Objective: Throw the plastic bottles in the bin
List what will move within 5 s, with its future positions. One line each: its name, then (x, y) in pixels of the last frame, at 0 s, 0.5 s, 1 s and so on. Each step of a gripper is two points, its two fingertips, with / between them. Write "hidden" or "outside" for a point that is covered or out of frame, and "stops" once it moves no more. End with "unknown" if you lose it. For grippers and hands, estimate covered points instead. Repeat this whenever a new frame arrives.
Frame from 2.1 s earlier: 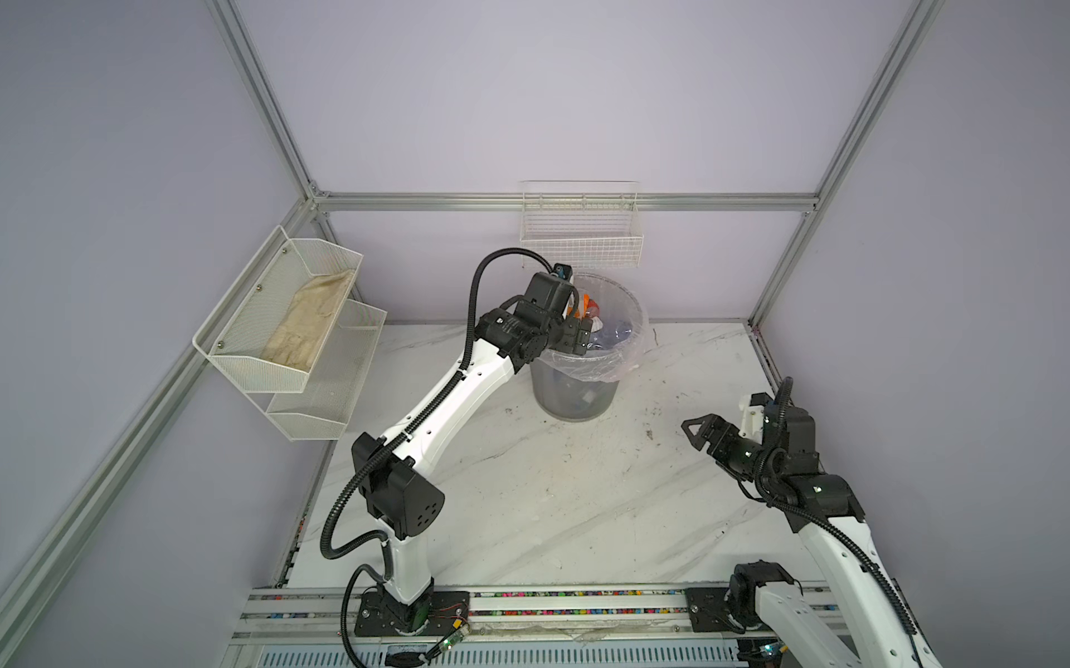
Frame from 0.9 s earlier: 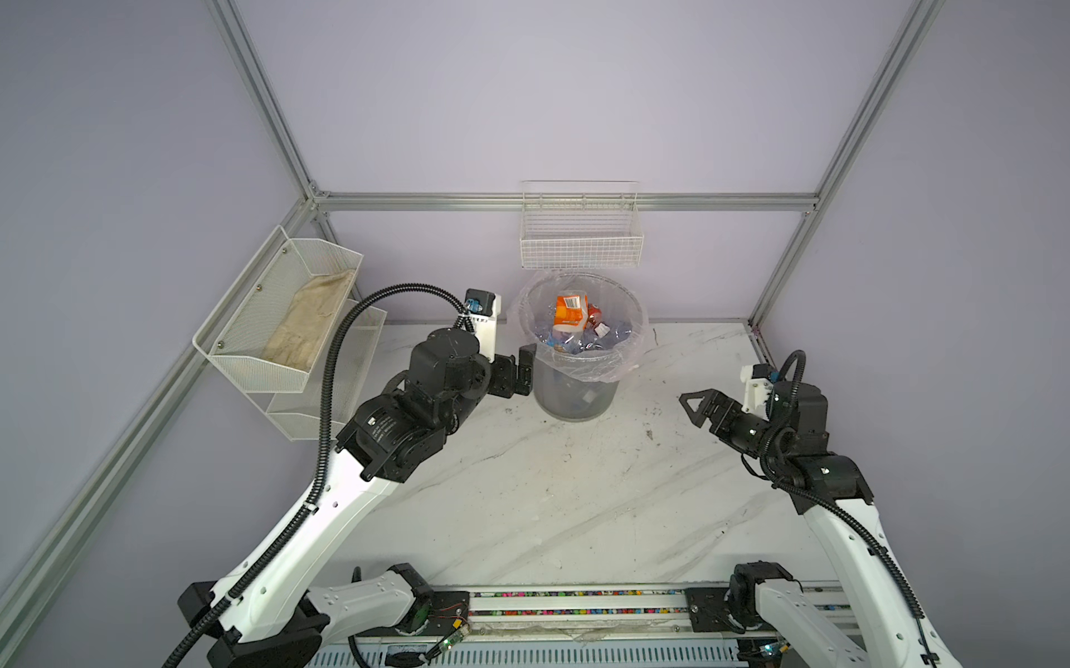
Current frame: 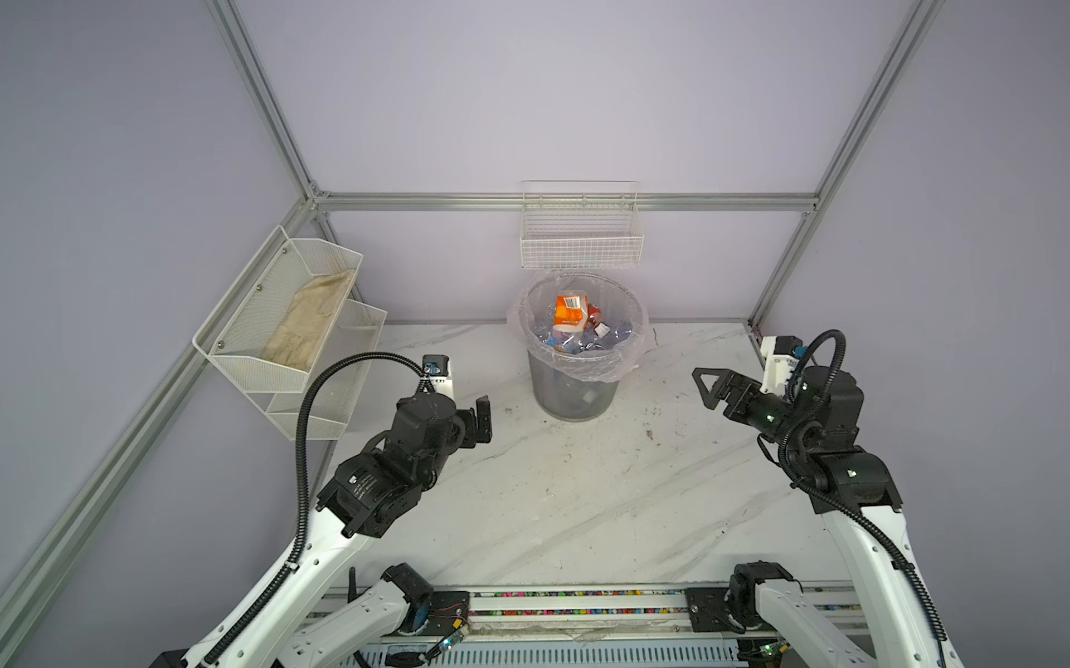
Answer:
robot's left gripper: (432, 397)/(486, 399) (414, 428)/(466, 426) (409, 440)/(458, 437) (407, 442)/(453, 439) (404, 452)/(449, 448) (404, 451)/(449, 446) (402, 452)/(447, 446) (392, 456)/(438, 445) (387, 457)/(434, 443) (387, 452)/(433, 437) (388, 446)/(434, 432)
robot's right gripper: (694, 372)/(727, 384) (657, 384)/(693, 390) (661, 396)/(700, 400) (688, 402)/(733, 409) (692, 415)/(736, 424) (693, 415)/(737, 426) (698, 413)/(742, 426) (706, 409)/(751, 425) (714, 410)/(758, 428) stops

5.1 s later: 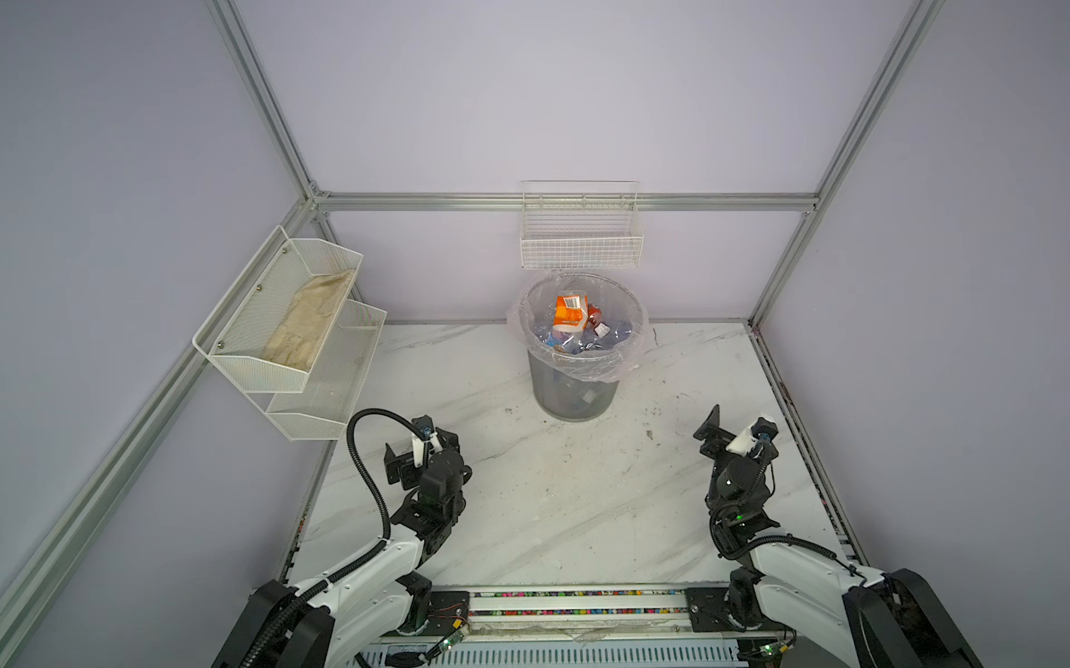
robot's left gripper: (389, 444)/(435, 429) (388, 438)/(433, 423) (386, 436)/(431, 419) (389, 429)/(434, 413) (380, 428)/(424, 410) (394, 429)/(439, 417) (413, 425)/(457, 422) (413, 425)/(457, 424) (411, 423)/(454, 422) stops
robot's right gripper: (717, 407)/(760, 426) (715, 405)/(757, 425) (707, 403)/(750, 421) (701, 409)/(743, 425) (700, 411)/(743, 426) (686, 409)/(729, 418) (673, 411)/(715, 415) (681, 389)/(723, 396) (686, 381)/(727, 391) stops

